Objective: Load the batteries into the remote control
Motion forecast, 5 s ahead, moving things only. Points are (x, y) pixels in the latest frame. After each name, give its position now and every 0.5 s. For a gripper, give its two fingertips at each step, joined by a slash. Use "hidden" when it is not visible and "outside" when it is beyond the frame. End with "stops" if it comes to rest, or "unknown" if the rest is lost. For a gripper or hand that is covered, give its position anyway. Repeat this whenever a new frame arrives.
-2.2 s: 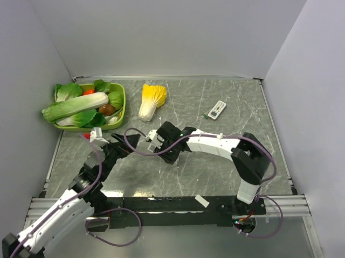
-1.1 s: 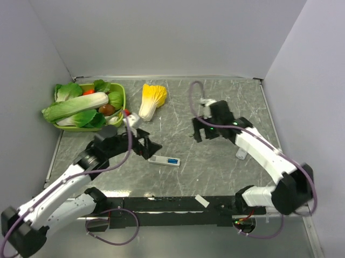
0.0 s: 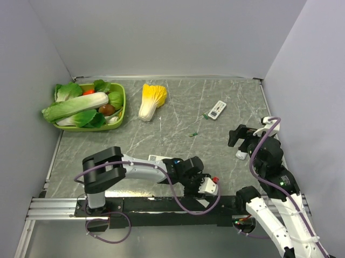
small white battery cover: (202, 201) (202, 191) (199, 179) (192, 175) (187, 173) hidden hidden hidden hidden (187, 170) hidden
robot's left gripper: (203, 188)/(200, 199) (206, 193)/(203, 202) (196, 171)/(197, 174) (185, 164)/(189, 169) (157, 143)/(171, 146) (137, 142)/(151, 137) (135, 145)/(149, 139) stops
robot's right gripper: (231, 131)/(250, 134) (230, 133)/(250, 135) (230, 134)/(249, 136) (222, 139)/(240, 139) (196, 166)/(212, 162) (182, 182)/(194, 176) (181, 182)/(190, 178) (183, 180)/(191, 178) (185, 180)/(191, 178) (194, 176)/(203, 173) (187, 175)/(198, 172)

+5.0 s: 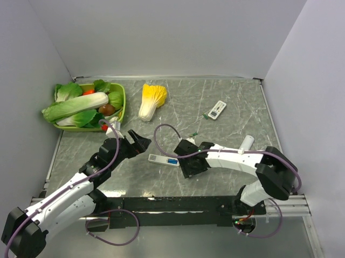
small white battery cover: hidden hidden hidden hidden hidden hidden (195, 166) (195, 166) (195, 166) (194, 163) (194, 159)
robot's left gripper: (136, 145)/(149, 140) (136, 145)/(149, 140) (137, 145)/(150, 140) (141, 146)/(153, 141) (146, 148)/(158, 142) (147, 147)/(159, 142) (147, 146)/(158, 141) (146, 148)/(157, 142) (146, 147)/(157, 142) (146, 147)/(158, 142) (154, 140)/(164, 140)
robot's right gripper: (187, 176)/(198, 172) (188, 178)/(196, 175) (187, 178)/(194, 175) (188, 177)/(192, 175) (192, 170)/(193, 170) (193, 167)/(202, 163) (189, 165)/(198, 161) (188, 164)/(195, 161) (188, 163)/(195, 160) (189, 162)/(193, 160) (189, 155)/(193, 153)

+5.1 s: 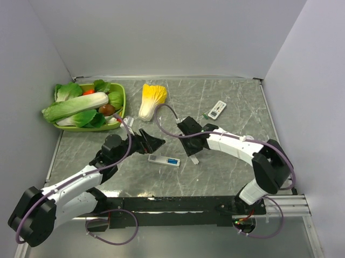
small white battery cover: (194, 159) (189, 144) hidden hidden hidden hidden hidden hidden hidden hidden hidden
robot's left gripper: (155, 140)/(164, 140) (168, 143)/(177, 148) (183, 138)/(189, 141) (190, 138)/(190, 138) (175, 134)/(175, 134) (174, 139)/(174, 139) (175, 139)/(175, 139) (176, 139)/(176, 139) (174, 134)/(179, 147) (143, 131)/(158, 139) (137, 146)/(150, 144)
robot's right gripper: (189, 153)/(192, 151) (184, 132)/(189, 131) (184, 130)/(189, 130) (186, 131)/(190, 130) (186, 129)/(198, 125) (177, 136)/(186, 132) (176, 140)/(182, 137) (176, 141)/(181, 139) (179, 146)/(181, 144) (186, 164)/(188, 160) (179, 160)/(179, 155)

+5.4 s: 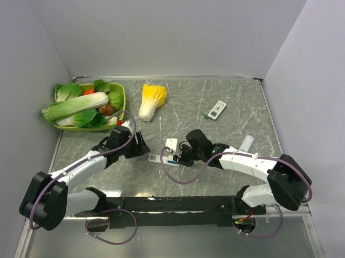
white remote with blue battery bay: (164, 161) (164, 161) (164, 161) (164, 161) (164, 161) (164, 161) (164, 161) (164, 161) (163, 161) (157, 160) (144, 159)
robot's left gripper: (139, 153)/(149, 150) (140, 153)/(150, 151) (141, 155)/(151, 153) (142, 154)/(151, 152) (142, 154)/(151, 152) (142, 154)/(151, 152) (140, 151)/(151, 149) (132, 148)/(145, 144) (124, 152)/(138, 145) (113, 151)/(127, 142) (108, 151)/(121, 142)
robot's right gripper: (176, 162)/(177, 158) (177, 163)/(177, 159) (176, 163)/(177, 159) (177, 164)/(177, 160) (177, 166)/(178, 161) (179, 168)/(180, 162) (179, 169)/(179, 161) (172, 166)/(173, 157) (169, 165)/(170, 158) (162, 163)/(162, 157) (149, 162)/(150, 156)

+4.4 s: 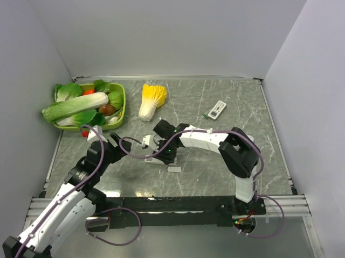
white remote with blue battery bay: (161, 160) (146, 159) stops
robot's left gripper: (116, 151)/(130, 143) (109, 151)/(122, 142) (107, 151)/(121, 142) (105, 150)/(119, 140) (109, 149)/(123, 140) (111, 153)/(126, 144) (113, 153)/(127, 143) (122, 141)/(136, 135) (150, 138)/(162, 139) (160, 155)/(170, 157) (159, 158)/(170, 160)
robot's right gripper: (166, 164)/(166, 157) (151, 162)/(152, 156) (148, 164)/(150, 154) (169, 166)/(171, 157) (176, 171)/(178, 162) (176, 173)/(177, 164) (175, 170)/(176, 166) (176, 170)/(176, 167) (177, 168)/(178, 164) stops

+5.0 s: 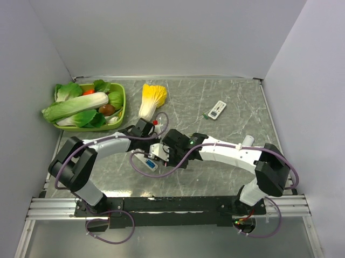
robot's left gripper: (159, 160)/(170, 161) (131, 133)/(144, 128) (129, 144)/(140, 138) (134, 149)/(142, 144) (134, 151)/(141, 145) (133, 152)/(141, 145) (133, 152)/(141, 145) (131, 151)/(140, 144) (122, 151)/(133, 143) (117, 152)/(129, 143) (116, 152)/(128, 144)
robot's right gripper: (177, 166)/(177, 162) (166, 164)/(167, 160) (155, 166)/(157, 163) (155, 168)/(157, 165) (153, 167)/(155, 163) (154, 167)/(156, 164) (154, 166)/(156, 163) (153, 166)/(155, 163) (153, 167)/(155, 164) (154, 167)/(156, 164) (159, 168)/(161, 165)

